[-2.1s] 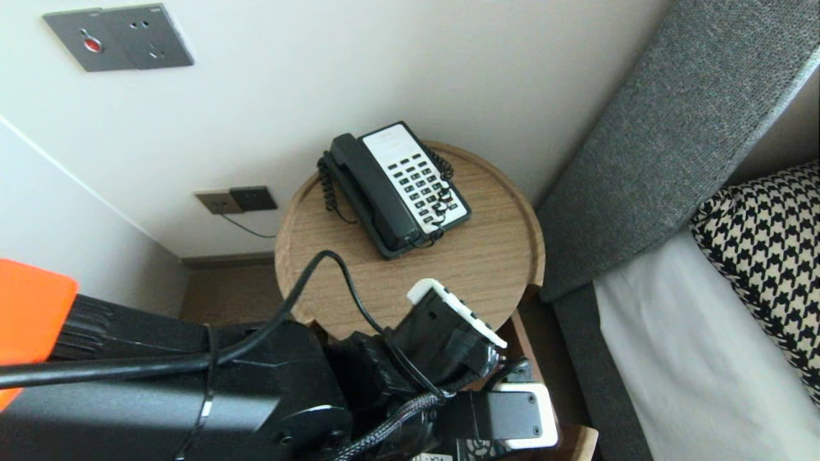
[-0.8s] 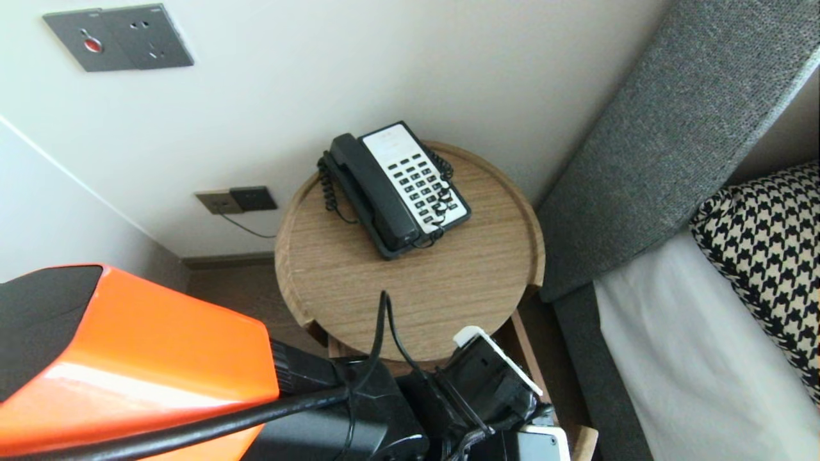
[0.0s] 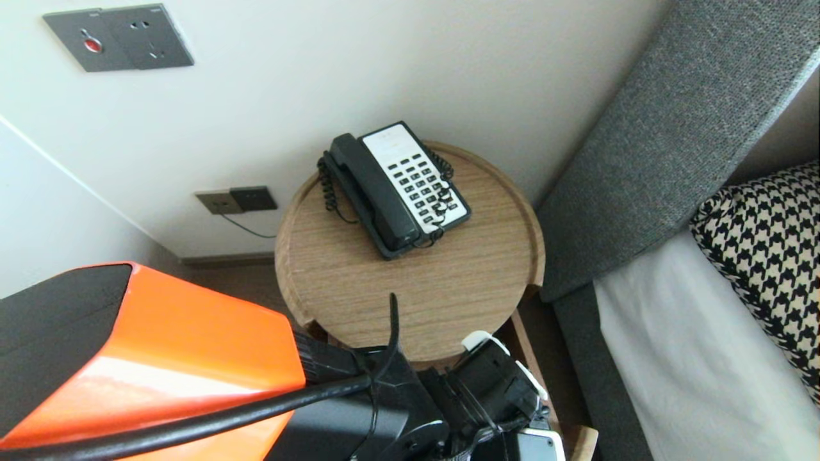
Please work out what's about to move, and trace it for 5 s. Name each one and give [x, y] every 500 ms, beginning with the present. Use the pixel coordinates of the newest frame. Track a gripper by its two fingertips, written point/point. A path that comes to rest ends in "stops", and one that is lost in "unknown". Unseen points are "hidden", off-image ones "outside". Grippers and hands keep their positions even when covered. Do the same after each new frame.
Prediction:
robot's left gripper: [471, 419]/outside [475, 415]/outside [489, 409]/outside [489, 414]/outside [497, 419]/outside [484, 424]/outside [474, 424]/outside [476, 446]/outside [479, 443]/outside [483, 438]/[483, 440] [485, 433]/[485, 435]

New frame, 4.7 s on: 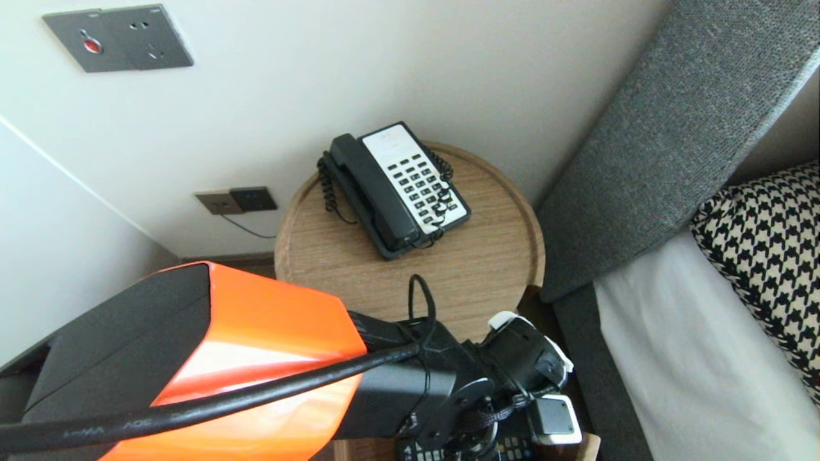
robot's left gripper: [484, 436]/[484, 437] [485, 434]/[486, 436] [491, 432]/[494, 453] [482, 420]/outside [491, 424]/outside [490, 430]/outside [487, 421]/outside [488, 403]/outside [483, 385]/outside [482, 373]/[494, 454] [464, 382]/outside

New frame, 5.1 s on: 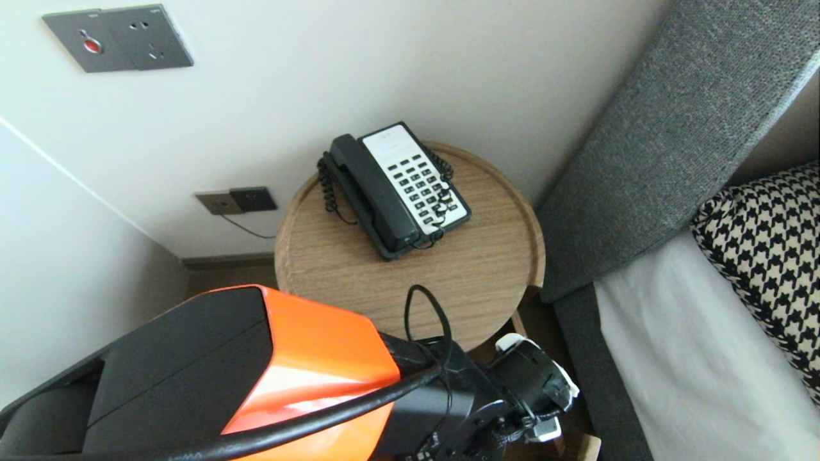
robot's left gripper: [456, 386]/outside [444, 387]/outside [448, 392]/outside [452, 390]/outside [455, 401]/outside [457, 411]/[467, 451] [465, 413]/[476, 455] [469, 412]/[481, 455] [472, 403]/[485, 448] [468, 400]/[482, 445] [470, 394]/[485, 442]

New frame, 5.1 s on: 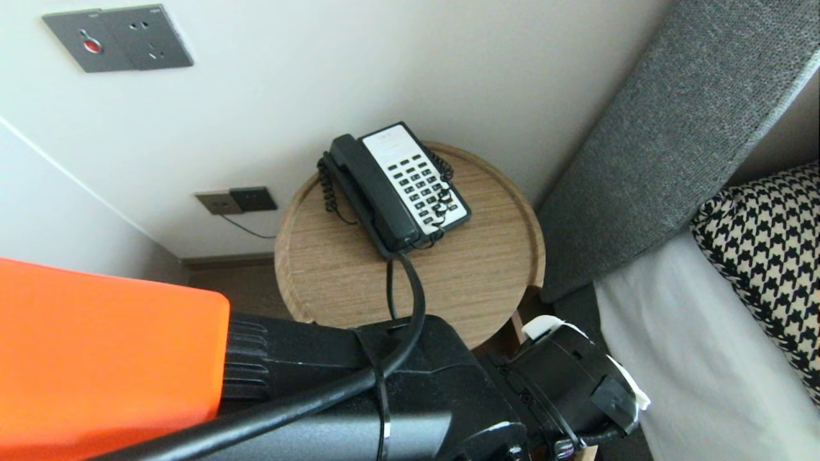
robot's left gripper: [470, 393]/[486, 440] [464, 373]/[481, 419] [439, 339]/[458, 379] [418, 311]/[438, 345] [421, 289]/[443, 321] [428, 291]/[450, 323] [436, 293]/[458, 325] [432, 294]/[454, 325] [430, 291]/[457, 329] [430, 268]/[471, 324] [377, 247]/[435, 309]

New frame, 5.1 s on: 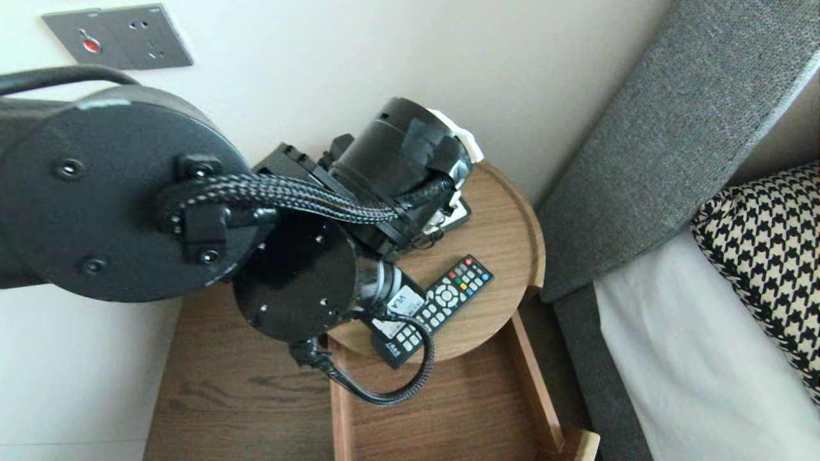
wooden drawer with curved front: [446, 428] [446, 428] [446, 428] [446, 428] [446, 428] [446, 428] [446, 428] [446, 428] [445, 424] [443, 412] [438, 388]
robot's left gripper: [359, 250]/[414, 302] [287, 265]/[289, 266] [211, 310]/[213, 310] [101, 387]/[103, 388] outside outside outside outside outside outside outside

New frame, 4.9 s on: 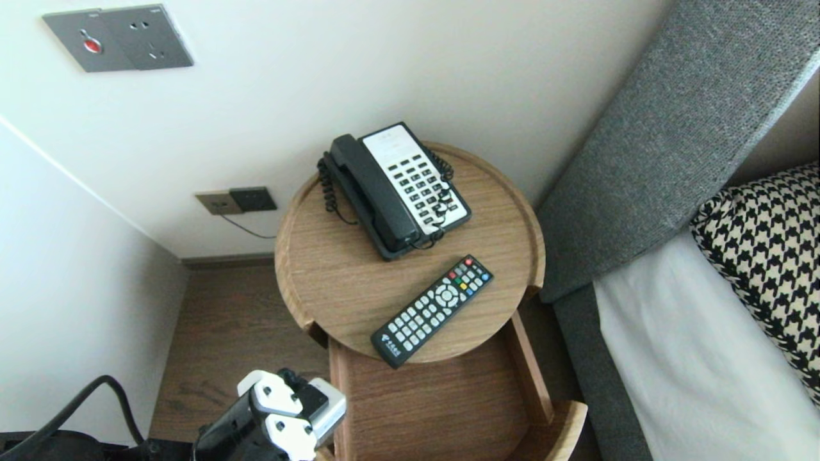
wooden drawer with curved front: [441, 401] [432, 359] [428, 334] [424, 318] [421, 305] [420, 298] stops
robot's left gripper: outside [337, 447]/[338, 447] [334, 411]/[335, 411] [333, 393]/[334, 393] [334, 373]/[335, 373] [333, 367]/[334, 367] [325, 372]/[326, 372] [249, 403]/[251, 403] [111, 417]/[113, 417] outside outside

